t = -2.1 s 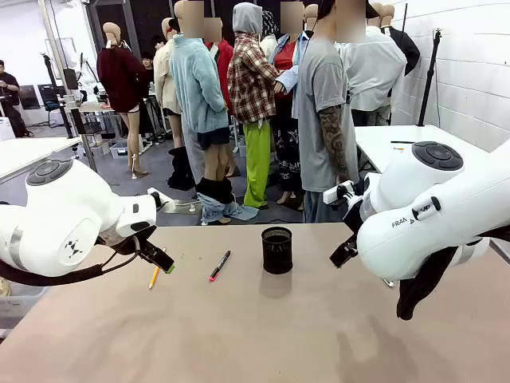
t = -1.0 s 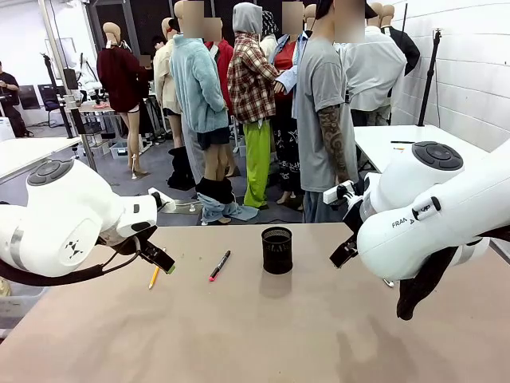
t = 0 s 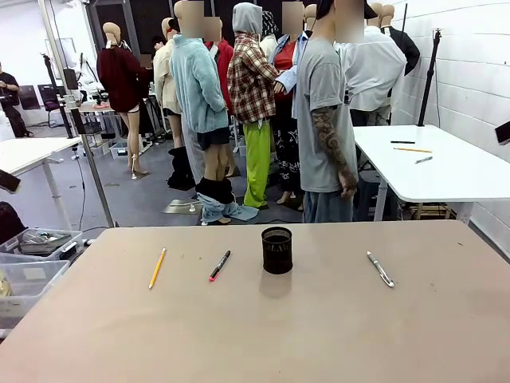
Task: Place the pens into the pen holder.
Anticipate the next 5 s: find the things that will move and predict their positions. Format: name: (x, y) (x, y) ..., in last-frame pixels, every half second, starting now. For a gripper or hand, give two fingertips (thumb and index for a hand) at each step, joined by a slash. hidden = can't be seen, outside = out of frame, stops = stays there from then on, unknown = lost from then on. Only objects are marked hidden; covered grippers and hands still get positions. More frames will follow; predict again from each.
silver ballpoint pen: (380, 270) (380, 270) (380, 270) (380, 270) (380, 270) (380, 270) (380, 270) (381, 270) (381, 270) (363, 263) (314, 213)
black pen: (402, 142) (402, 142) hidden hidden hidden (382, 120) (378, 120) (373, 120) (369, 120) (369, 124) hidden
hand on the left: (354, 193)/(348, 199) (416, 149)/(414, 154) (415, 150)/(418, 155) (405, 140)/(407, 144) (394, 129)/(397, 134) (384, 119)/(387, 124) (391, 126)/(395, 131) (398, 133)/(403, 139) (405, 140)/(411, 146) (414, 126)/(420, 131) outside
hand on the right: outside outside outside outside outside (379, 122)/(382, 128) (377, 121)/(379, 127) (374, 119)/(375, 126) (371, 118)/(372, 124) (371, 124)/(376, 130) outside
robot's right gripper: outside/(507, 138) (486, 151)/(441, 162) (407, 208)/(373, 221) (410, 205)/(377, 217) (404, 227)/(372, 236) (395, 247)/(366, 255) (390, 257)/(361, 265) (388, 264)/(369, 268) (378, 267)/(374, 268) (359, 260)/(356, 261) (313, 211)/(310, 212)

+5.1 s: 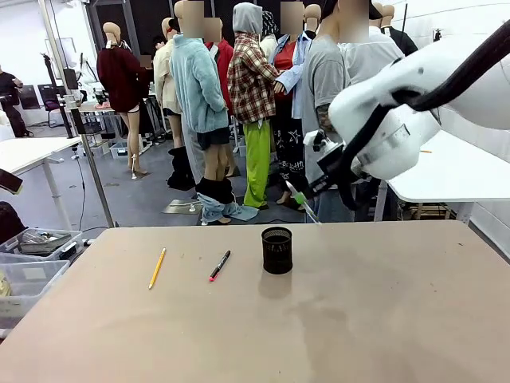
silver ballpoint pen: (304, 203) (293, 206) (282, 210) (273, 214) (271, 223) (276, 240) stops
black pen: hidden hidden hidden hidden hidden hidden hidden (377, 120) (378, 117) (372, 117) (364, 118)
short orange pencil: (413, 150) (413, 150) (413, 150) (413, 150) (413, 150) (411, 148) (397, 128) (386, 112) (384, 113) (377, 113) (364, 117)
grey pen: hidden hidden hidden hidden hidden hidden hidden (377, 120) (378, 117) (374, 117) (364, 118)
hand on the left: outside outside outside (413, 149)/(420, 149) (408, 149)/(416, 152) (406, 148)/(414, 151) (396, 127)/(402, 130) (388, 110)/(391, 113) (384, 112)/(387, 117) (376, 115)/(381, 120) (367, 115)/(371, 121)
hand on the right: outside outside outside outside outside outside outside (376, 121)/(381, 124) (376, 122)/(380, 125) (378, 122)/(382, 127) (368, 133)/(369, 139)
robot's left gripper: (15, 188)/outside (15, 188)/outside (15, 188)/outside (15, 188)/outside (15, 189)/outside (15, 188)/outside (15, 189)/outside (15, 188)/outside (15, 188)/outside (18, 188)/outside (143, 186)/(115, 178)
robot's right gripper: (302, 201)/(300, 203) (282, 197)/(281, 198) (268, 204)/(268, 206) (269, 209)/(268, 211) (269, 220)/(268, 221) (275, 223)/(273, 226) (297, 215)/(292, 224) (399, 206)/(381, 218) outside/(493, 240) outside outside

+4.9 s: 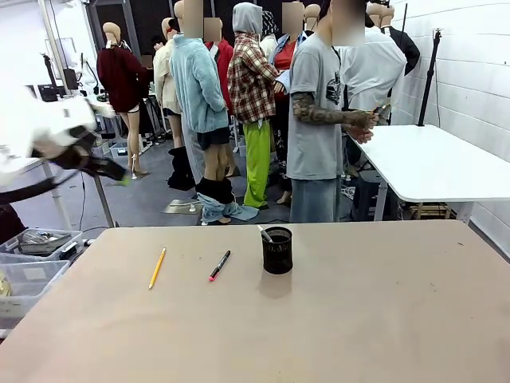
yellow pencil with eraser: (157, 268) (157, 268) (157, 268) (157, 268) (157, 268) (157, 268) (155, 269) (180, 248) (206, 228) (218, 207) (178, 184)
black pen: (370, 118) (339, 119) (296, 128) (286, 130) (267, 136) (218, 142) (210, 143) (223, 148) (237, 153) (249, 162) (257, 191)
short orange pencil: (371, 117) (338, 118) (295, 125) (284, 126) (264, 132) (215, 137) (210, 140) (223, 144) (236, 148) (248, 156) (255, 181)
grey pen: (371, 118) (339, 120) (296, 129) (286, 131) (267, 137) (218, 142) (211, 143) (225, 148) (240, 153) (253, 163) (261, 192)
hand on the left: (373, 114)/(377, 120) (341, 120)/(345, 124) (298, 126)/(304, 132) (290, 127)/(299, 136) (273, 132)/(286, 146) (226, 138)/(240, 153) (218, 140)/(231, 154) (230, 143)/(243, 157) (242, 146)/(254, 159) (251, 153)/(263, 164) (249, 172)/(262, 176)
hand on the right: (371, 131)/(372, 136) (360, 141)/(355, 155) (310, 164)/(304, 169) (312, 171)/(305, 179) (308, 178)/(300, 188) (241, 158)/(238, 170) (229, 158)/(225, 172) (241, 159)/(236, 174) (253, 160)/(246, 177) (263, 161)/(256, 179) (269, 165)/(263, 182)
robot's left gripper: (121, 182)/(92, 173) (161, 195)/(134, 189) (158, 212)/(129, 210) (173, 251)/(143, 251) (171, 270)/(141, 269) (167, 269)/(145, 269) (160, 273)/(151, 273) (164, 271)/(162, 271) (198, 233)/(197, 233) (226, 217)/(225, 217) (157, 177)/(156, 176)

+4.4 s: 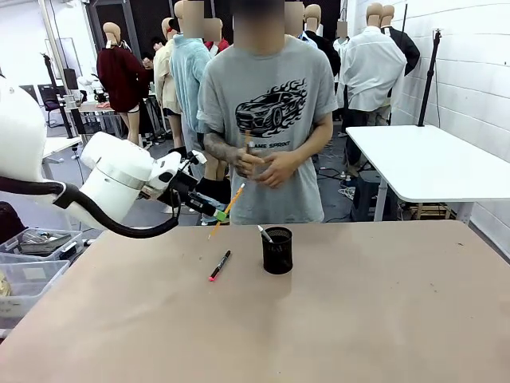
yellow pencil with eraser: (226, 211) (186, 189) (146, 166) (105, 143) (172, 142) (173, 143) (201, 148) (245, 162) (266, 178) (274, 198) (283, 202)
black pen: (247, 156) (255, 185) (264, 213) (272, 242) stops
short orange pencil: (247, 151) (254, 176) (260, 201) (267, 226) (277, 243) (281, 247) stops
grey pen: (251, 157) (259, 186) (267, 216) (276, 245) stops
hand on the left: (252, 149)/(264, 161) (249, 168)/(262, 173) (247, 187)/(261, 185) (245, 206)/(259, 197) (229, 209)/(233, 207) (219, 223)/(216, 229) (220, 223)/(217, 229) (225, 222)/(221, 229) (236, 222)/(231, 229) (241, 221)/(236, 228) (242, 221)/(237, 228)
hand on the right: (262, 160)/(255, 179) (268, 164)/(262, 182) (273, 168)/(268, 185) (279, 172)/(275, 188) (284, 195)/(286, 207) (313, 219)/(317, 227) (308, 221)/(312, 228) (315, 221)/(318, 228) (325, 219)/(328, 227) (331, 219)/(334, 227) (332, 219)/(335, 227)
robot's left gripper: (225, 218)/(224, 217) (185, 188)/(184, 187) (68, 151)/(68, 151) (105, 153)/(104, 152) (173, 149)/(173, 149) (173, 150)/(173, 150) (198, 157)/(198, 156) (245, 171)/(246, 170) (269, 185)/(270, 185) (275, 205)/(276, 205) (286, 207)/(287, 206)

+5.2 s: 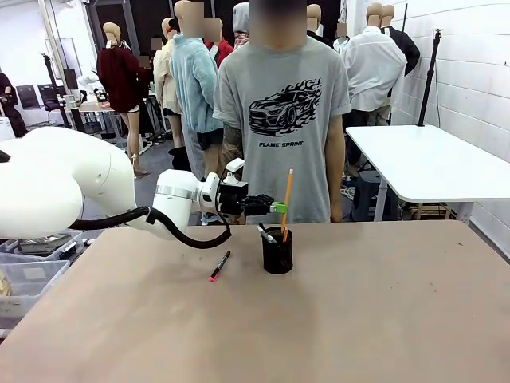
yellow pencil with eraser: (286, 203) (285, 209) (285, 231) (285, 237) stops
robot's left gripper: (288, 210)/(289, 209) (287, 219)/(287, 218) (282, 213)/(285, 208) (258, 183)/(261, 177) (203, 156)/(199, 151) (202, 194)/(194, 192) (218, 230)/(208, 228) (231, 248)/(220, 245) (225, 255)/(214, 251) (230, 266)/(218, 262) (230, 268)/(218, 264)

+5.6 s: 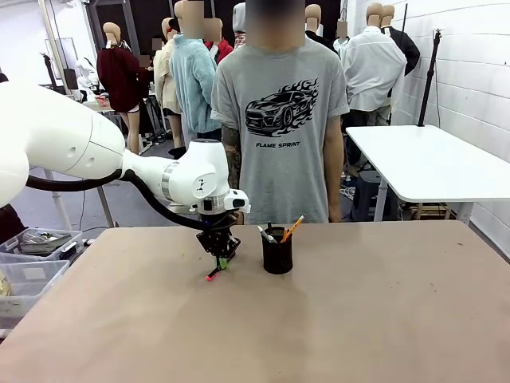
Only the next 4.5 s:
black marker with red ends: (221, 266) (225, 251) (222, 224) (261, 180) (270, 188) (278, 194) (284, 215) (287, 226) (286, 239) (283, 247)
robot's left gripper: (224, 268)/(221, 267) (230, 261)/(228, 260) (225, 226)/(222, 226) (261, 185)/(259, 184) (270, 190)/(270, 189) (282, 194)/(281, 192) (287, 221)/(287, 219) (284, 221)/(285, 219) (283, 225)/(283, 217) (266, 203)/(265, 191)

